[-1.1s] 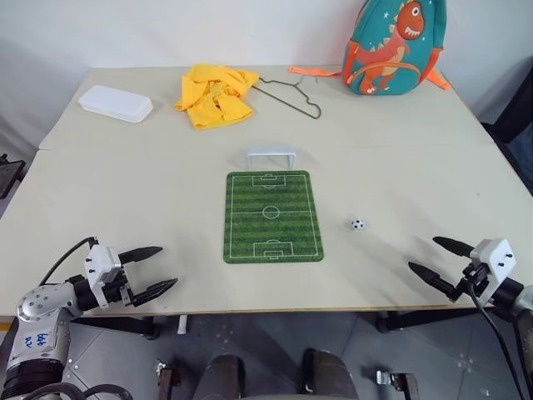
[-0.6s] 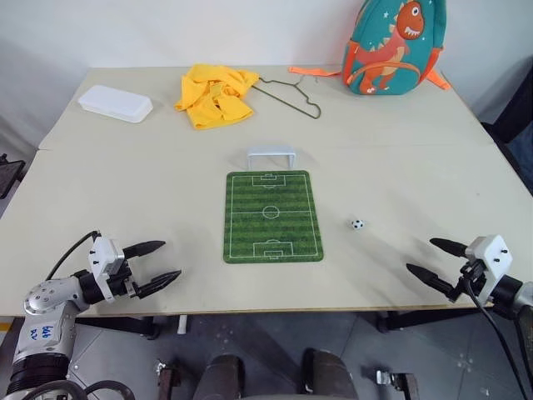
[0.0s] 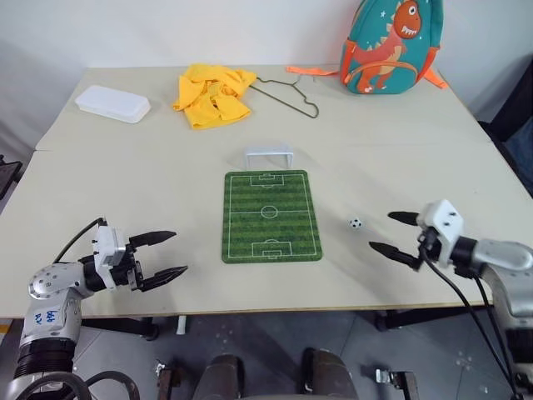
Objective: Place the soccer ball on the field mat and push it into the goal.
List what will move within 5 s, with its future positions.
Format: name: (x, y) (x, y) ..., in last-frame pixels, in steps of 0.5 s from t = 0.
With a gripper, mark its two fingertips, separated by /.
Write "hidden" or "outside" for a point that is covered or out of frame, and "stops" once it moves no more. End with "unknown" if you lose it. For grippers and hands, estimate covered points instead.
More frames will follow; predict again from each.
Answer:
miniature soccer ball: (356, 223) (353, 223) (349, 219) (320, 221) (274, 235) (266, 247) (263, 252) (263, 250) (261, 246) (261, 242) (261, 222)
left gripper: (177, 233)/(188, 267) (177, 238)/(184, 279) (165, 237)/(177, 275) (163, 242)/(173, 278) (170, 242)/(177, 280) (173, 243)/(178, 282) (171, 241)/(177, 280) (170, 237)/(178, 275) (170, 234)/(178, 272) stops
right gripper: (387, 214)/(368, 242) (361, 208)/(348, 234) (353, 208)/(343, 228) (319, 216)/(314, 228) (272, 230)/(270, 244) (264, 241)/(264, 255) (261, 245)/(262, 261) (260, 238)/(262, 265) (254, 239)/(255, 265) (249, 253)/(249, 260) (267, 246)/(267, 251)

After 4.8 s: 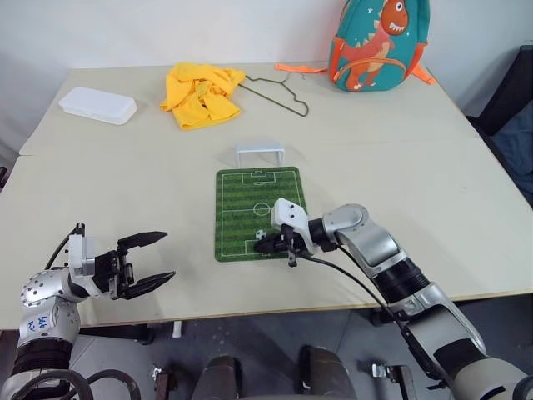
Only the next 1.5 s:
miniature soccer ball: (261, 235) (260, 203) (260, 171) (260, 145)
right gripper: (254, 245)/(254, 249) (286, 247)/(286, 253) (318, 249)/(317, 258) (347, 249)/(346, 267)

